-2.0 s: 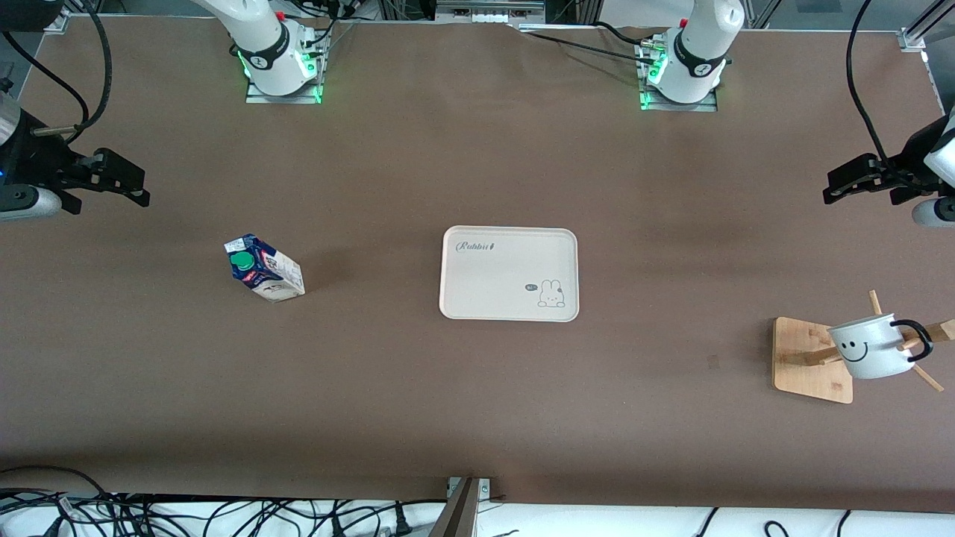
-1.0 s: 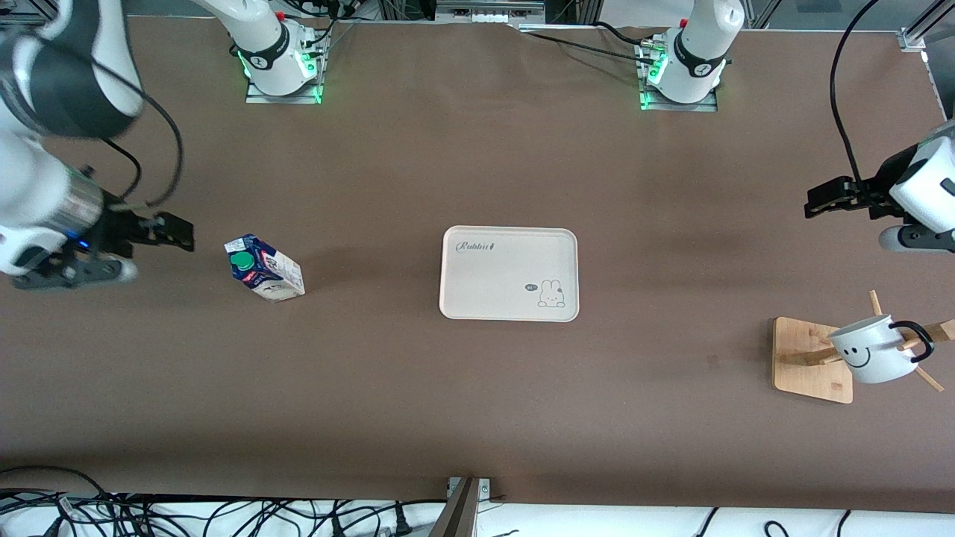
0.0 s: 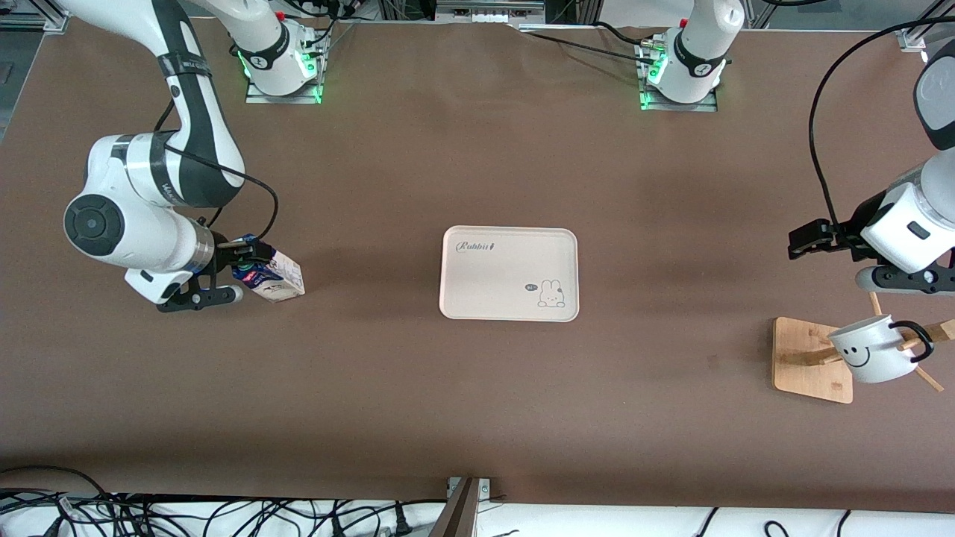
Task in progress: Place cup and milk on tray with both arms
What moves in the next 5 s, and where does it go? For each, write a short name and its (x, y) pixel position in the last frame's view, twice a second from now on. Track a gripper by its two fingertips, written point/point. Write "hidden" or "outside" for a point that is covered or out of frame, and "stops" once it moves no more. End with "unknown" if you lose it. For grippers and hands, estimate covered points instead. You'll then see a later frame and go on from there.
blue and white milk carton: (266, 268) (264, 270) (352, 260) (435, 249) (457, 256) stops
robot's left gripper: (791, 254)/(849, 256) (776, 288)/(833, 291) (777, 303)/(832, 305) (781, 301)/(836, 303) (786, 297)/(839, 297) (796, 285)/(847, 283) (796, 291)/(847, 288) (798, 302)/(849, 299) (802, 306)/(853, 302) (801, 313)/(852, 309) (799, 328)/(849, 324)
robot's right gripper: (219, 265)/(264, 259) (238, 255)/(257, 252) (327, 240)/(345, 240) (434, 222)/(451, 222) (447, 237)/(464, 238) (451, 239)/(468, 239) (439, 245)/(477, 245) (363, 251)/(413, 255) (229, 224)/(283, 224) (153, 188)/(210, 187) (134, 156)/(194, 153)

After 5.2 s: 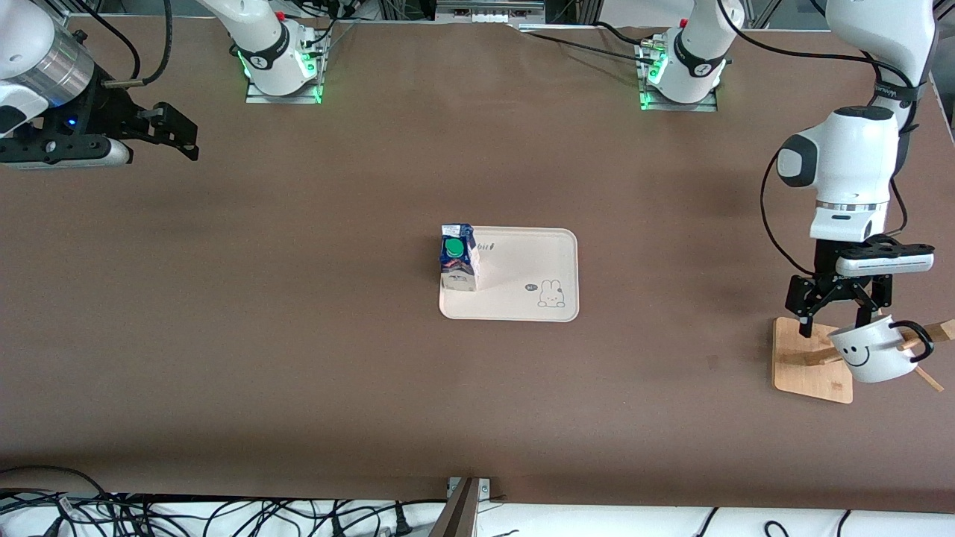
white smiley mug with black handle: (876, 348) (880, 348) (885, 348) (881, 345) (887, 361) (871, 364) (842, 359) (784, 325) (724, 289) (681, 272) (616, 261)
robot's left gripper: (807, 337)/(859, 333) (814, 347)/(869, 343) (844, 351)/(898, 343) (853, 352)/(900, 343) (844, 355)/(854, 353) (833, 353)/(837, 353) (803, 345)/(807, 344) (725, 314)/(729, 314) (699, 270)/(702, 270) (676, 250)/(680, 251) (608, 233)/(612, 234)
robot's right gripper: (133, 158)/(193, 155) (132, 159)/(192, 157) (121, 166)/(182, 164) (108, 167)/(169, 167) stops

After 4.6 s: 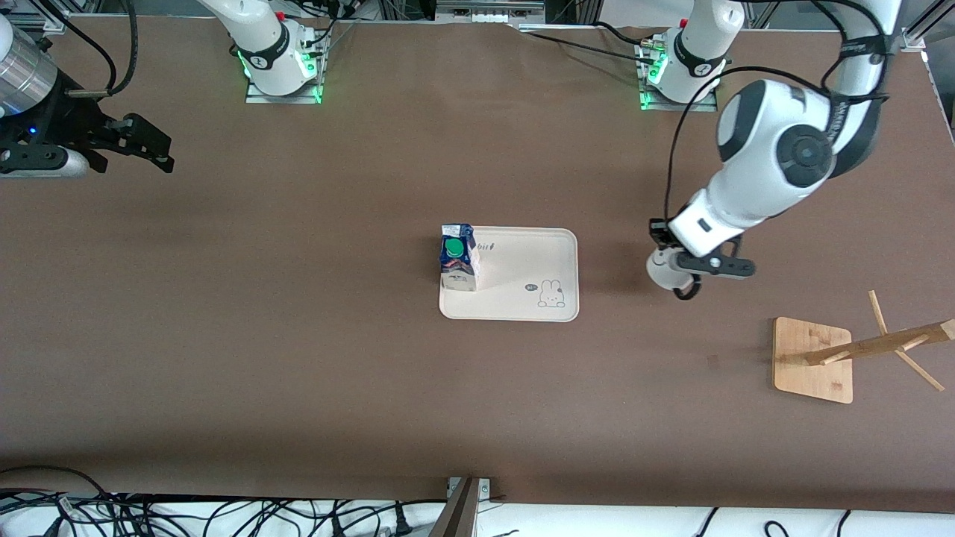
white smiley mug with black handle: (671, 268) (603, 260) hidden hidden hidden hidden hidden (561, 274) stops
robot's left gripper: (659, 246)/(662, 246) (594, 230)/(597, 232) (532, 235)/(535, 236) (526, 253)/(529, 254) (535, 259)/(539, 260) (544, 264)/(547, 265) (531, 260)/(558, 267) (551, 246)/(596, 257) (696, 241)/(751, 244) (818, 243)/(876, 238) (817, 233)/(874, 229)

